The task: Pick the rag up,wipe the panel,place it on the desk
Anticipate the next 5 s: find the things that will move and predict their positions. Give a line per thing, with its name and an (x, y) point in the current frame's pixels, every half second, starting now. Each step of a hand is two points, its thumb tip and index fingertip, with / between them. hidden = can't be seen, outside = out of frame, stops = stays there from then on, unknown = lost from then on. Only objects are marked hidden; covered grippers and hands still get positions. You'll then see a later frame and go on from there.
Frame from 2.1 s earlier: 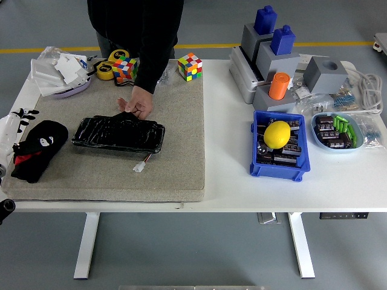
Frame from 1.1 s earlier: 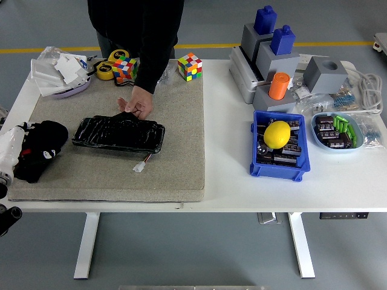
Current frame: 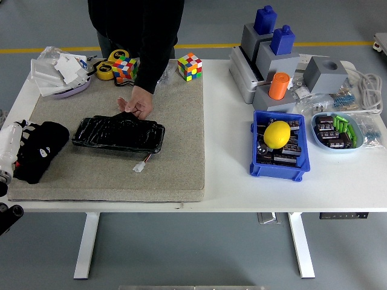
black rag with red patch: (41, 151) (41, 150) (38, 147) (39, 139) (49, 133) (62, 130) (81, 132) (103, 137) (125, 141) (136, 143) (131, 142)
white and black robot hand: (54, 148)/(41, 127) (54, 146)/(41, 126) (51, 142)/(39, 121) (52, 134)/(41, 113) (62, 128)/(51, 107) (76, 127)/(66, 104) (95, 129)/(86, 107) (117, 135)/(110, 111) (139, 141)/(134, 116) (151, 144)/(147, 119) (145, 142)/(141, 117)

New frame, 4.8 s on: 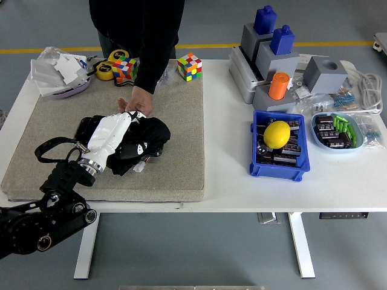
black rag with red patch: (138, 144) (120, 139) (100, 136) (83, 134) (71, 133) (85, 134) (110, 138) (131, 145) (136, 146) (122, 141) (92, 136)
white and black robot hand: (152, 144)/(148, 120) (135, 138)/(129, 114) (115, 134)/(108, 111) (96, 131)/(88, 109) (83, 130)/(74, 108) (97, 131)/(89, 109) (124, 137)/(117, 113) (145, 145)/(141, 120) (150, 147)/(147, 122) (136, 141)/(131, 116) (106, 134)/(99, 110)

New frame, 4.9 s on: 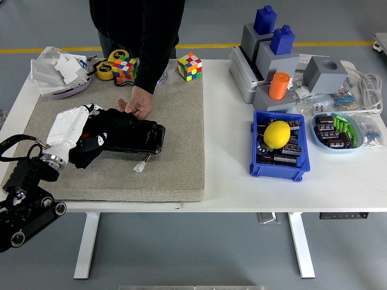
black rag with red patch: (98, 137) (69, 133) (69, 134) (91, 136) (119, 142) (132, 146) (118, 141) (99, 139) (77, 134) (60, 132) (43, 130)
white and black robot hand: (112, 135)/(105, 111) (83, 129)/(74, 107) (82, 130)/(73, 108) (105, 134)/(97, 111) (132, 141)/(127, 117) (145, 146)/(143, 122) (133, 141)/(128, 116) (112, 137)/(105, 114) (91, 130)/(82, 109) (73, 127)/(64, 106) (55, 124)/(44, 103)

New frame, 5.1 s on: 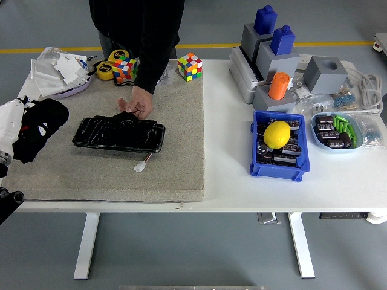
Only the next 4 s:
black rag with red patch: (39, 129) (31, 140) (34, 149) (37, 150) (39, 151) stops
white and black robot hand: (51, 123)/(40, 103) (43, 134)/(33, 114) (46, 142)/(35, 123) (48, 144)/(36, 124) (54, 140)/(36, 119) (52, 131)/(30, 109) (43, 103)/(17, 85) (32, 74)/(4, 57) (32, 55)/(3, 36)
human hand, bare arm on the right: outside (244, 104)/(226, 111) (190, 114)/(169, 119) (297, 103)/(303, 111) outside outside outside outside outside

